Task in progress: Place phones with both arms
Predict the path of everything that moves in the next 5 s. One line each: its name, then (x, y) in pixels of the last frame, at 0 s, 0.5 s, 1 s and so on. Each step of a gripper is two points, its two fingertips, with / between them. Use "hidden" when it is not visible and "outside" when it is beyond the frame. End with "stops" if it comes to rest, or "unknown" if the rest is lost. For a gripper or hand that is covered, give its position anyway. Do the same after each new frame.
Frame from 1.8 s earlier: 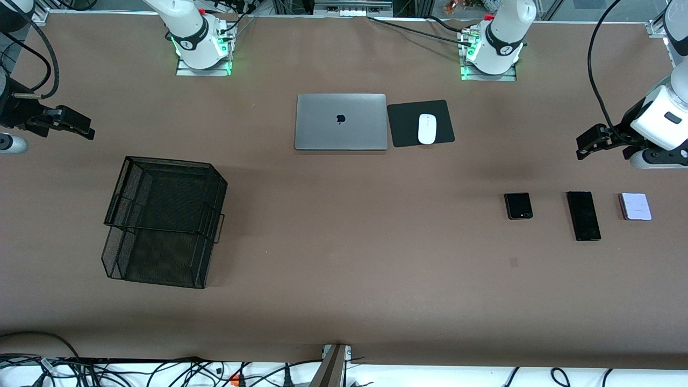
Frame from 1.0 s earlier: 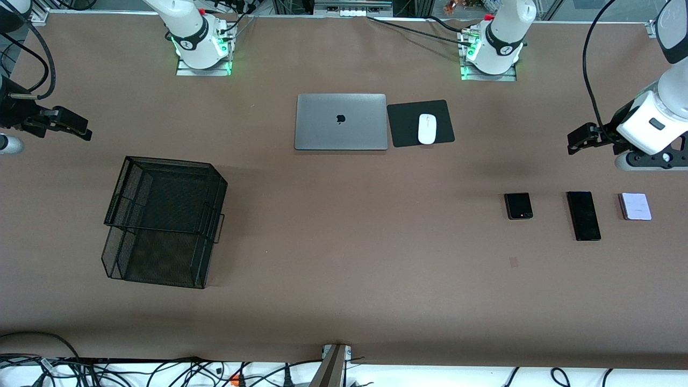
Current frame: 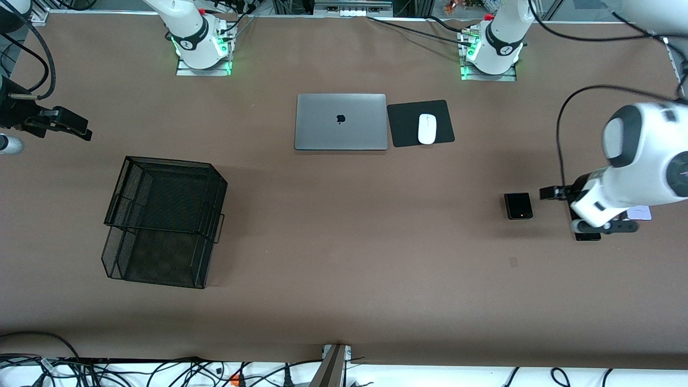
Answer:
small square black phone: (518, 205) (518, 205) (518, 205) (518, 205) (505, 205) hidden hidden (345, 197) stops
robot's left gripper: (543, 196)/(576, 195) (513, 205)/(542, 206) (504, 202)/(531, 203) (506, 203)/(528, 203) (510, 200)/(535, 202) (424, 191)/(446, 198) (337, 187)/(359, 192) (342, 192)/(370, 195) (472, 203)/(506, 199) (560, 215)/(594, 215) (572, 219)/(603, 220)
robot's right gripper: (46, 134)/(88, 137) (46, 134)/(88, 138) (45, 135)/(87, 138) (45, 135)/(87, 139) (45, 135)/(87, 139) (45, 135)/(87, 139) (46, 136)/(88, 139) (47, 136)/(89, 139) (112, 150)/(152, 152) (273, 155)/(308, 159) (340, 163)/(371, 168)

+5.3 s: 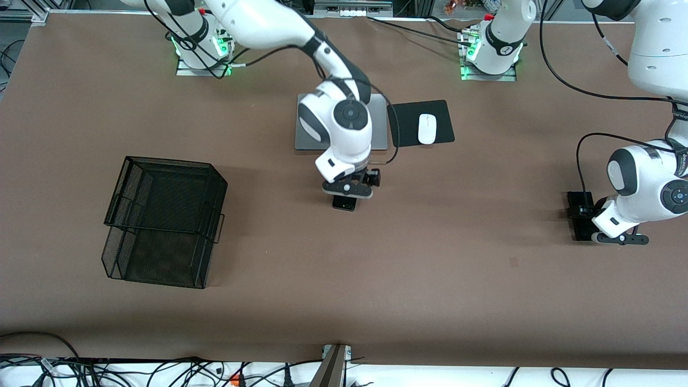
small square black phone: (345, 197) (345, 197) (345, 197) (335, 194) (307, 188) (279, 182) (215, 178) (146, 182) (142, 190) (142, 190) hidden
long black phone: (584, 216) (583, 216) (581, 216) (566, 214) (524, 210) (482, 206) (417, 203) (346, 193) stops
robot's left gripper: (570, 215)/(600, 217) (568, 215)/(596, 216) (569, 216)/(592, 216) (568, 217)/(592, 219) (555, 214)/(581, 216) (496, 208)/(522, 212) (401, 203)/(424, 208) (334, 192)/(357, 194) (366, 199)/(396, 199) (499, 214)/(533, 207) (614, 222)/(653, 222)
robot's right gripper: (338, 184)/(367, 188) (329, 195)/(356, 200) (330, 198)/(357, 203) (332, 197)/(358, 201) (332, 198)/(354, 202) (294, 189)/(320, 193) (190, 182)/(219, 183) (126, 185)/(153, 186) (124, 191)/(154, 191) (111, 194)/(147, 192) (205, 182)/(242, 183)

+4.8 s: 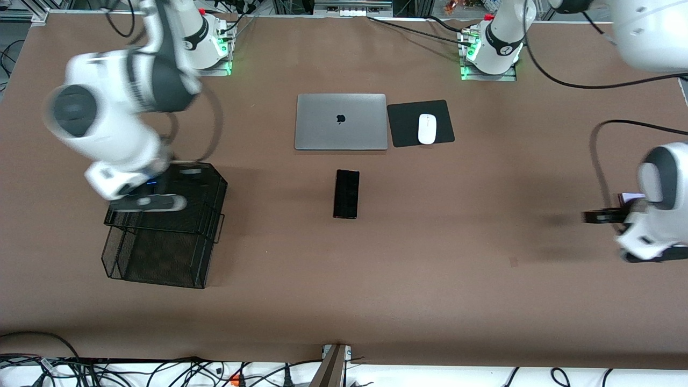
long black phone: (346, 193) (346, 193) (346, 193) (346, 194) (346, 194) (345, 195) (278, 188) (198, 181) (183, 188) (180, 193) (179, 193)
lilac folded phone: (635, 206) (635, 206) (635, 206) (634, 208) (633, 212) (631, 216) (552, 217) (462, 217) (385, 212) (358, 211) (355, 211)
robot's left gripper: (589, 215)/(626, 212) (625, 229)/(661, 232) (624, 210)/(654, 213) (621, 205)/(648, 208) (620, 204)/(644, 206) (618, 212)/(642, 216) (576, 219)/(600, 228) (448, 211)/(470, 219) (374, 209)/(398, 214) (339, 208)/(366, 213) (391, 209)/(422, 212)
robot's right gripper: (169, 187)/(206, 187) (297, 172)/(331, 175) (331, 180)/(361, 182) (330, 193)/(358, 195) (333, 194)/(359, 196) (335, 194)/(357, 196) (292, 180)/(319, 183) (181, 186)/(210, 187) (161, 189)/(187, 190) (161, 192)/(193, 193) (150, 186)/(186, 187)

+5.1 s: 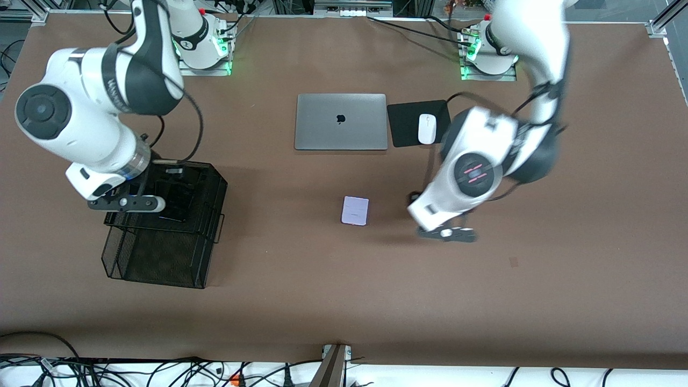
lilac folded phone: (355, 211) (355, 211) (355, 211) (355, 211) (355, 211) (353, 211) (339, 208) (245, 224) (161, 252) (134, 264) (147, 263)
robot's left gripper: (419, 204)/(453, 208) (558, 190)/(599, 200) (587, 163)/(635, 173) (583, 147)/(629, 150) (586, 152)/(632, 155) (589, 156)/(636, 159) (588, 150)/(635, 153) stops
robot's right gripper: (153, 184)/(191, 185) (272, 166)/(308, 170) (336, 179)/(367, 185) (340, 197)/(367, 203) (340, 203)/(367, 209) (342, 206)/(365, 211) (331, 199)/(356, 206) (227, 214)/(258, 217) (137, 246)/(170, 244) (113, 260)/(144, 256) (136, 262)/(163, 259)

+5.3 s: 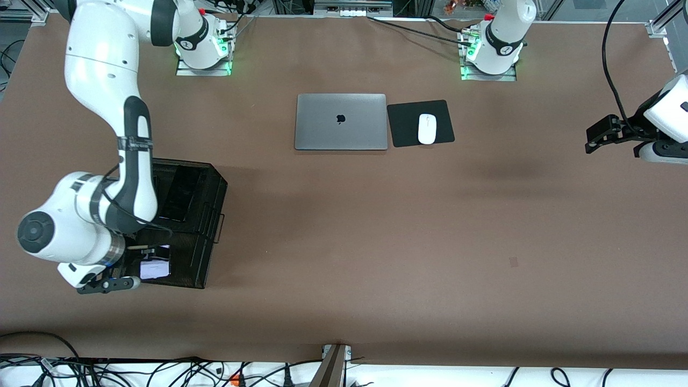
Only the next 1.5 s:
robot's right gripper: (133, 261)/(164, 258) (91, 234)/(127, 231) (65, 197)/(106, 194) (50, 154)/(91, 154)

